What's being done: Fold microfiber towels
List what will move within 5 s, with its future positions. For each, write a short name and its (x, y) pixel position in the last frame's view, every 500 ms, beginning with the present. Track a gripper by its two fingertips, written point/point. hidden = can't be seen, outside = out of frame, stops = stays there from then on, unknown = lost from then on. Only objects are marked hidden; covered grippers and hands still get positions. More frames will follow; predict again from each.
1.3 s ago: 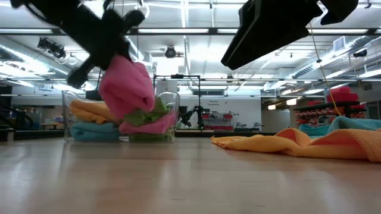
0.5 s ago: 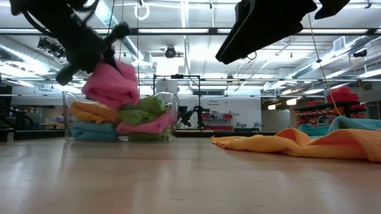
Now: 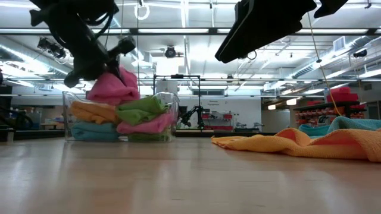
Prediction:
pink microfiber towel: (113, 89) (108, 92) (102, 96) (98, 98) (98, 96) (97, 97) (97, 97) (96, 103) (97, 107) (100, 107) (103, 107)
robot's left gripper: (126, 86)/(125, 87) (117, 95)/(117, 95) (107, 98)/(107, 98) (114, 97)/(104, 102) (114, 81)/(101, 90) (115, 60)/(110, 68) (119, 67)/(119, 67) (114, 105)/(114, 106) (115, 107)/(115, 107) (136, 49)/(136, 47) (129, 61)/(129, 61)
robot's right gripper: (221, 62)/(217, 59) (227, 65)/(221, 60) (221, 64)/(217, 60) (217, 66)/(214, 62) (217, 66)/(214, 62) (212, 61)/(210, 58) (211, 61)/(210, 58) (210, 60)/(209, 58) (210, 60)/(209, 58) (201, 74)/(206, 72) (203, 81)/(206, 78)

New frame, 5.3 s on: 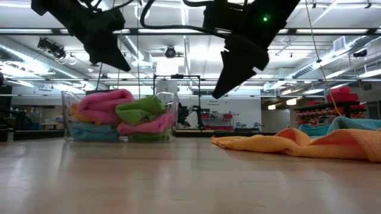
orange microfiber towel: (313, 144) (313, 144) (313, 144) (313, 144) (313, 144) (313, 144) (313, 144) (313, 144) (313, 144) (314, 144) (272, 129)
robot's left gripper: (130, 69)/(130, 69) (112, 90)/(112, 89) (113, 99)/(110, 103) (113, 94)/(111, 97) (131, 68)/(130, 69) (138, 65)/(137, 64) (135, 63)/(134, 62) (135, 63)/(134, 62) (132, 66)/(132, 66) (130, 69)/(129, 69) (129, 70)/(128, 70)
robot's right gripper: (215, 97)/(217, 91) (211, 98)/(211, 90) (199, 96)/(200, 90) (199, 97)/(200, 91) (208, 104)/(207, 100) (224, 120)/(222, 117) (214, 133)/(215, 127) (209, 135)/(213, 131) (211, 143)/(214, 140) (213, 142)/(213, 142) (193, 75)/(193, 75)

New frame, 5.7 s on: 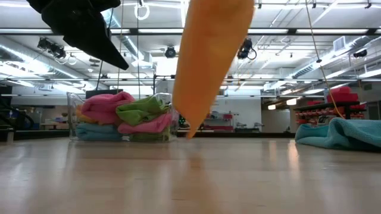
orange microfiber towel: (211, 51) (259, 45) (266, 52) (271, 59) (229, 75) (194, 87) (189, 93) (191, 98) (192, 104) (198, 103) (195, 101)
robot's left gripper: (128, 68)/(128, 67) (140, 54)/(140, 52) (141, 54)/(141, 51) (161, 33)/(164, 27) outside outside outside (180, 6)/outside outside (185, 16)/(182, 4) (183, 40)/(177, 24)

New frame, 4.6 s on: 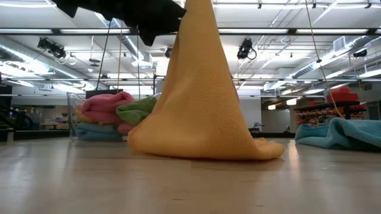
orange microfiber towel: (199, 102) (193, 101) (190, 101) (194, 99) (176, 82) (177, 66) (176, 107) (182, 128) (184, 139) (177, 144) (177, 144)
robot's left gripper: (187, 25)/(185, 13) (177, 60)/(170, 45) (146, 127)/(137, 119) (130, 121)/(130, 121) (97, 5)/(97, 5) outside (75, 20)/(75, 18) (96, 102)/(96, 102) (94, 113)/(94, 114) (81, 111)/(71, 116) (92, 105)/(73, 111)
robot's right gripper: outside outside outside outside outside outside outside (235, 88)/(235, 88) (229, 93)/(229, 93) (204, 73)/(204, 76) (188, 34)/(189, 46)

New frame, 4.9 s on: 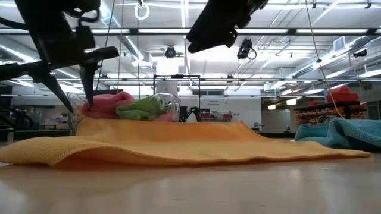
orange microfiber towel: (177, 144) (177, 144) (177, 144) (177, 144) (178, 144) (170, 144) (164, 144) (164, 145) (158, 133) (149, 113) (147, 92)
robot's left gripper: (92, 106)/(74, 112) (92, 112)/(75, 116) (91, 122)/(78, 124) (89, 124)/(78, 125) (89, 132)/(82, 132) (79, 120)/(78, 120) (72, 114)/(69, 114) (72, 114)/(69, 114) (73, 114)/(70, 115) (74, 93)/(72, 93) (49, 72)/(48, 72)
robot's right gripper: (188, 41)/(190, 51) (182, 12)/(185, 27) outside/(185, 16) outside/(184, 14) outside/(185, 12) (138, 31)/(148, 49) (6, 76)/(51, 85) outside/(35, 113) (27, 158)/(43, 150) (60, 68)/(62, 69) (20, 4)/(25, 9)

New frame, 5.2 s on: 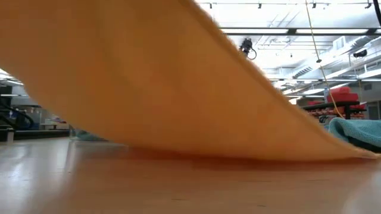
orange microfiber towel: (152, 82) (119, 104) (152, 107) (201, 120) (229, 141) (238, 158) (238, 159) (238, 156) (238, 157) (238, 158) (242, 155)
robot's left gripper: (26, 70)/(21, 70) (9, 71)/(4, 70) (82, 74)/(80, 74) (123, 75)/(122, 75) (140, 97)/(139, 98) (147, 119)/(145, 120) (152, 117)/(144, 121) (154, 116)/(139, 124) (150, 118)/(139, 123) (144, 116)/(133, 121) (130, 116)/(119, 120)
robot's right gripper: outside outside (80, 16)/(83, 19) (197, 40)/(197, 41) (238, 97)/(238, 97) (263, 155)/(263, 154) (273, 167)/(269, 160) (300, 121)/(290, 112) (198, 140)/(203, 133) (243, 155)/(240, 141) (277, 160)/(268, 145)

